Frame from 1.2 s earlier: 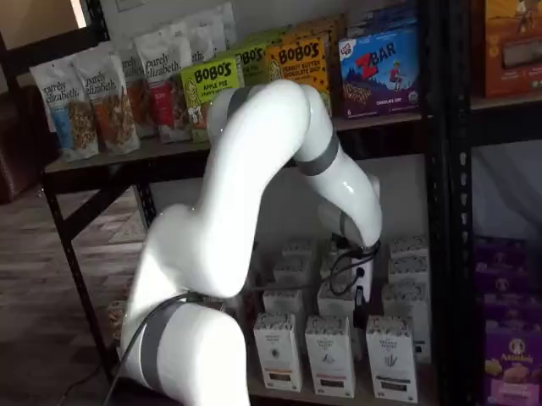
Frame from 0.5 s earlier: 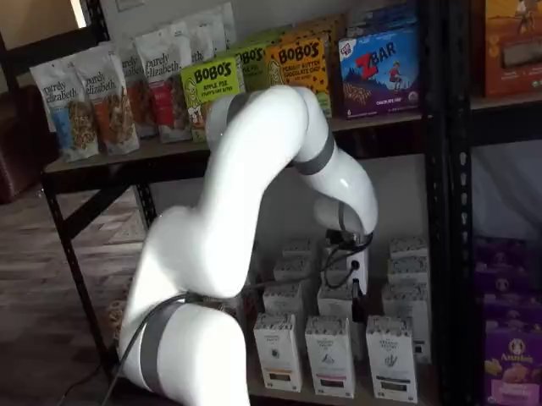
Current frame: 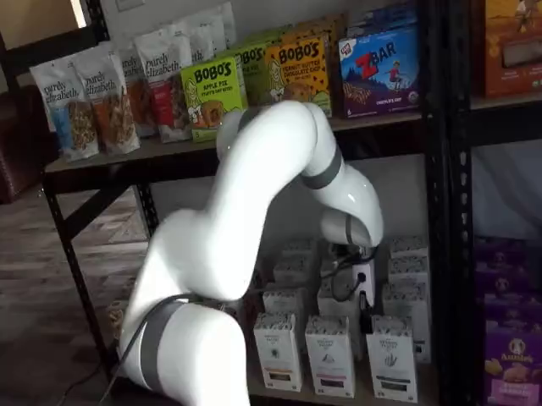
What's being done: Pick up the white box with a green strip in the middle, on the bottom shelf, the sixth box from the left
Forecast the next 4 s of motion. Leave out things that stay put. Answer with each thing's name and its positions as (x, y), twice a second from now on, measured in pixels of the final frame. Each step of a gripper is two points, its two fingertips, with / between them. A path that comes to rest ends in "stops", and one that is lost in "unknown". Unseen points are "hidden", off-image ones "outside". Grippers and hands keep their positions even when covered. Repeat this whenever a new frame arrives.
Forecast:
gripper: (366, 329)/(368, 304) (371, 338)/(373, 312) (374, 342)/(376, 316) (378, 345)/(379, 319) (379, 346)/(381, 322) (380, 346)/(381, 327) (380, 347)/(381, 329) (380, 346)/(381, 331) (375, 348)/(376, 332)

